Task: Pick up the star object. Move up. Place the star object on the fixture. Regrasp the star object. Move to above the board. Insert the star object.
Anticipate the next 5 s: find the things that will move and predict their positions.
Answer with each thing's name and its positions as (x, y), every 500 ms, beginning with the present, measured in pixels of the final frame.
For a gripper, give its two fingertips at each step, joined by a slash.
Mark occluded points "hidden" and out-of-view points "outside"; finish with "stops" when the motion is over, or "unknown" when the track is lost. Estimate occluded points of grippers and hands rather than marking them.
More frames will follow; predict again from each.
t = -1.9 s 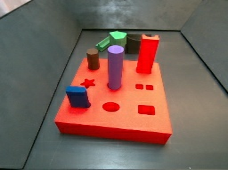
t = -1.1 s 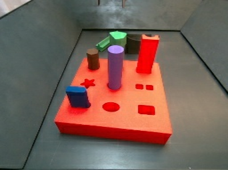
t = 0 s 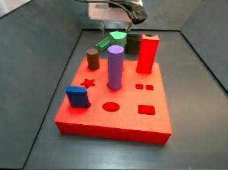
green star peg: (108, 42) (108, 42) (108, 42) (110, 42) (110, 41) (109, 39) (109, 35) (108, 26) (108, 11) (111, 2) (121, 4)
gripper: (125, 37)/(106, 36) (122, 42)/(104, 40) (120, 43)/(102, 42) (115, 43)/(107, 42) (115, 42)/(106, 42) (113, 42)/(105, 41) (113, 40)/(105, 39) (114, 27)/(105, 27) (114, 13)/(105, 13) (115, 2)/(105, 1) (126, 9)/(116, 10)

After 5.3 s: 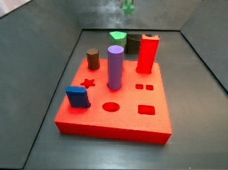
green star peg: (128, 5) (137, 3) (145, 5) (143, 11) (142, 23) (141, 35) stops
gripper: (134, 7)/(123, 8) (143, 4)/(132, 5) (151, 5)/(140, 5) (150, 7)/(139, 7) (148, 27)/(138, 27) (148, 37)/(138, 37) (154, 37)/(133, 37) (158, 22)/(135, 21) (162, 7)/(137, 6) outside outside

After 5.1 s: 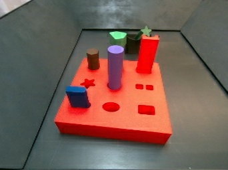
green star peg: (141, 37) (141, 37) (141, 37) (141, 37) (141, 37) (141, 37) (141, 37) (141, 36) (147, 22) hidden hidden
gripper: outside outside outside outside outside (161, 3)/(136, 3) (157, 22)/(134, 23) (151, 36)/(137, 36) (155, 23)/(144, 22) (160, 2)/outside outside

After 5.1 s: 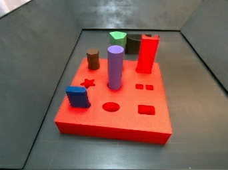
green star peg: hidden hidden hidden hidden (114, 1) (114, 0) (103, 1) (91, 9) (80, 26) (86, 37) (94, 45)
gripper: outside outside outside outside outside outside outside outside (88, 5)/(69, 1) (95, 22)/(78, 18) (105, 35)/(89, 30)

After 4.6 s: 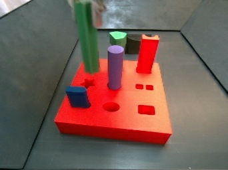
green star peg: (88, 38) (95, 47) (96, 51) (89, 51) (84, 52) (83, 54) (83, 55) (84, 55) (86, 55) (85, 55) (86, 59)
gripper: (99, 27)/(83, 23) (106, 36)/(90, 32) (106, 42)/(91, 37) (100, 42)/(85, 37) (93, 43)/(78, 38) (91, 46)/(77, 41) (92, 46)/(77, 41) (96, 46)/(81, 41) (101, 46)/(86, 41) (93, 46)/(79, 41) (96, 49)/(82, 44)

